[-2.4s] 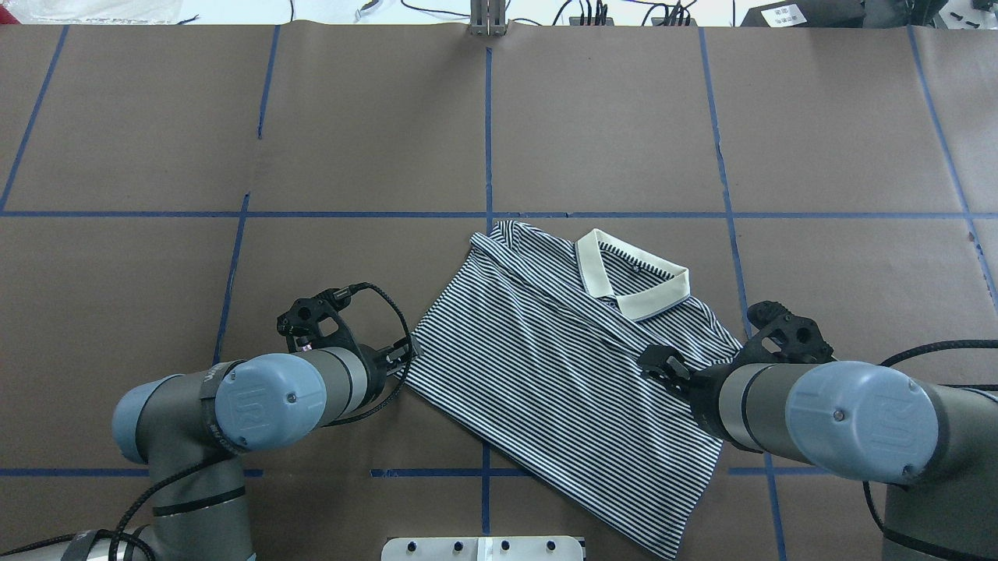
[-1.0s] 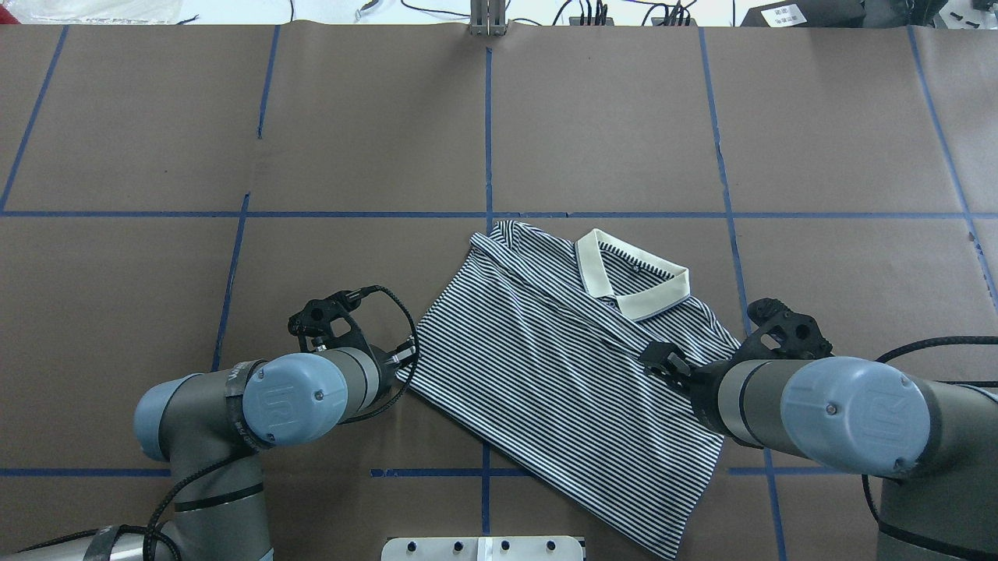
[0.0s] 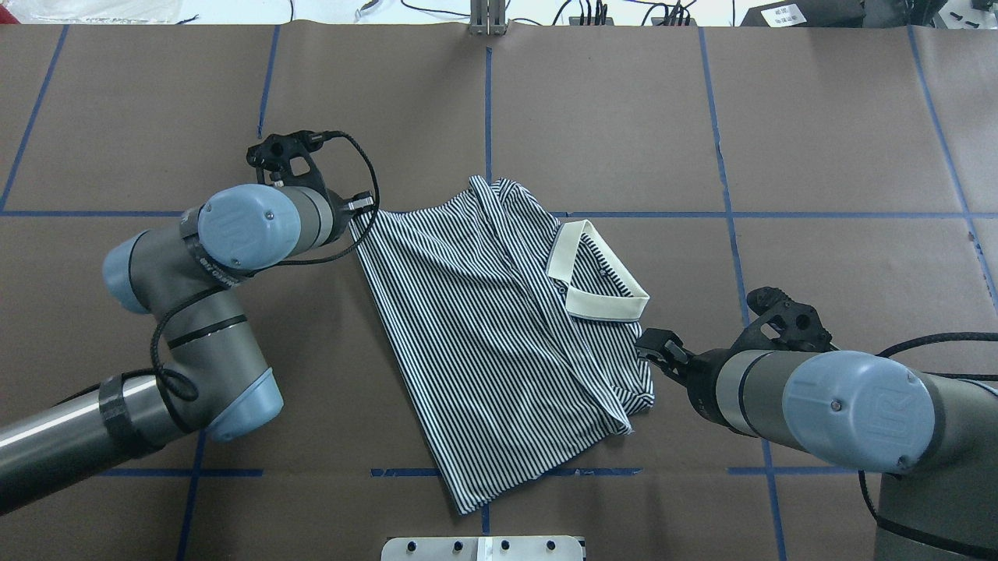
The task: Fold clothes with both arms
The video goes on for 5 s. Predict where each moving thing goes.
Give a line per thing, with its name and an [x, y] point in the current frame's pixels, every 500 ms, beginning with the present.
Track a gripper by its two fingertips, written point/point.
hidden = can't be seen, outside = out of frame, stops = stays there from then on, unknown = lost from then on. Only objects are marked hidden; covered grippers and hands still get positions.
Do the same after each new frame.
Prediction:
striped shirt with white collar: [502, 327] [461, 277] stops
robot's left gripper: [351, 206]/[353, 206] [362, 122]/[363, 122] [331, 150]/[357, 141] [294, 186]/[320, 176] stops
robot's right gripper: [646, 354]/[698, 399] [634, 346]/[686, 391] [568, 333]/[619, 373] [515, 352]/[576, 366] [504, 369]/[564, 358] [490, 381]/[547, 366] [499, 391]/[555, 374] [537, 386]/[594, 367] [562, 371]/[620, 351] [504, 324]/[562, 307] [487, 318]/[542, 301]

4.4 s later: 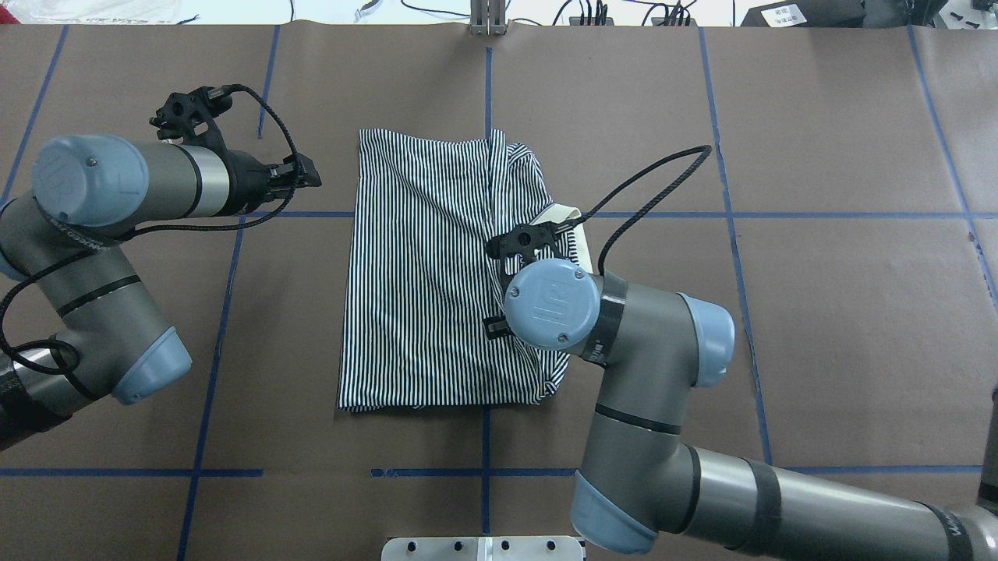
robot's right gripper: [511, 328]/[569, 311] [486, 317]/[541, 301] [511, 322]/[565, 305] [572, 307]/[626, 288] [554, 278]/[609, 261] [493, 241]/[547, 230] [513, 226]/[565, 215] [557, 207]/[608, 193] [530, 214]/[586, 215] [512, 301]/[557, 331] [511, 369]/[543, 401]

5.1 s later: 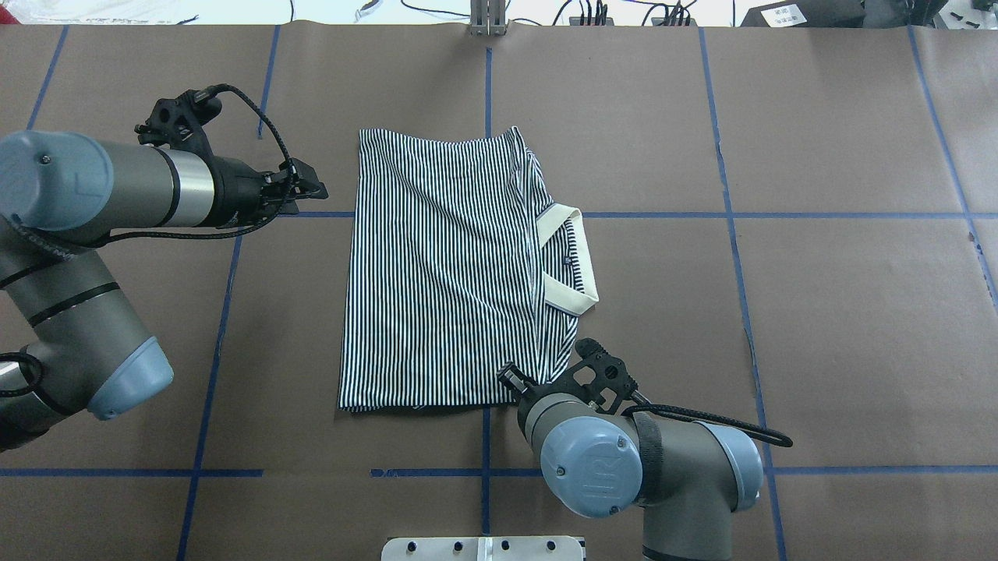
robot's left gripper: [298, 205]/[325, 191] [297, 205]/[324, 190] [297, 205]/[324, 190] [296, 205]/[323, 190] [297, 219]/[324, 202] [326, 338]/[352, 318] [330, 377]/[356, 359] [334, 398]/[359, 381] [338, 408]/[360, 394] [350, 402]/[351, 401] [356, 401]/[357, 400]
robot's right gripper: [514, 377]/[546, 409] [525, 367]/[553, 396] [528, 364]/[555, 392] [536, 378]/[543, 385] stops

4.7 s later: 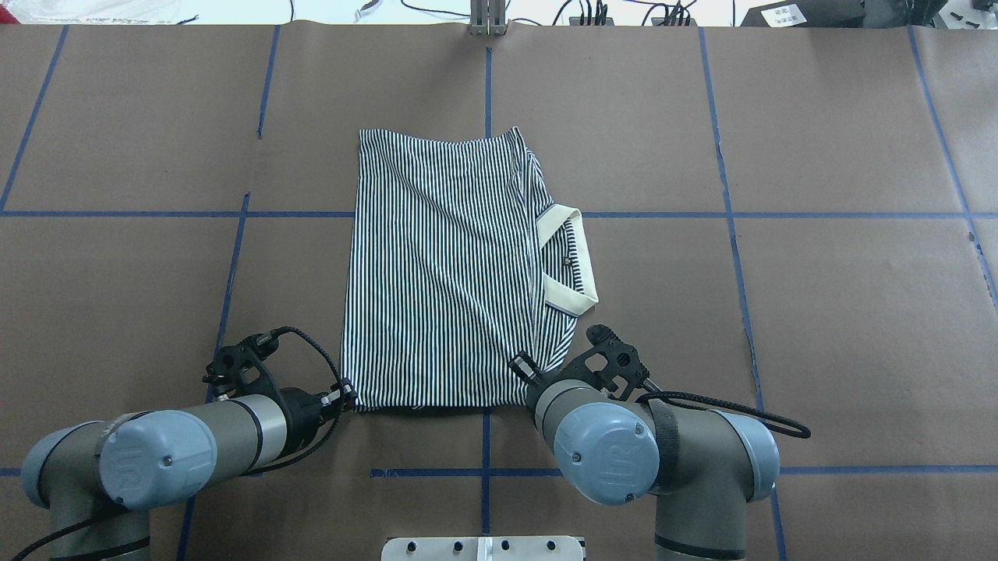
striped shirt with white collar: [457, 273] [466, 301] [471, 306] [470, 277] [472, 263] [471, 254] [470, 246] stops
robot's left gripper: [351, 401]/[352, 400] [360, 414]/[361, 413] [369, 408]/[370, 407] [356, 307]/[357, 306] [354, 242]/[355, 241] [358, 184]/[359, 183] [313, 143]/[340, 129] [259, 179]/[288, 170] [66, 184]/[97, 190] outside outside
robot's right gripper: [535, 379]/[537, 381] [550, 393]/[552, 395] [570, 381]/[572, 383] [561, 271]/[562, 273] [538, 206]/[540, 208] [519, 162]/[522, 165] [526, 98]/[560, 128] [615, 104]/[661, 135] [837, 106]/[889, 123] outside outside

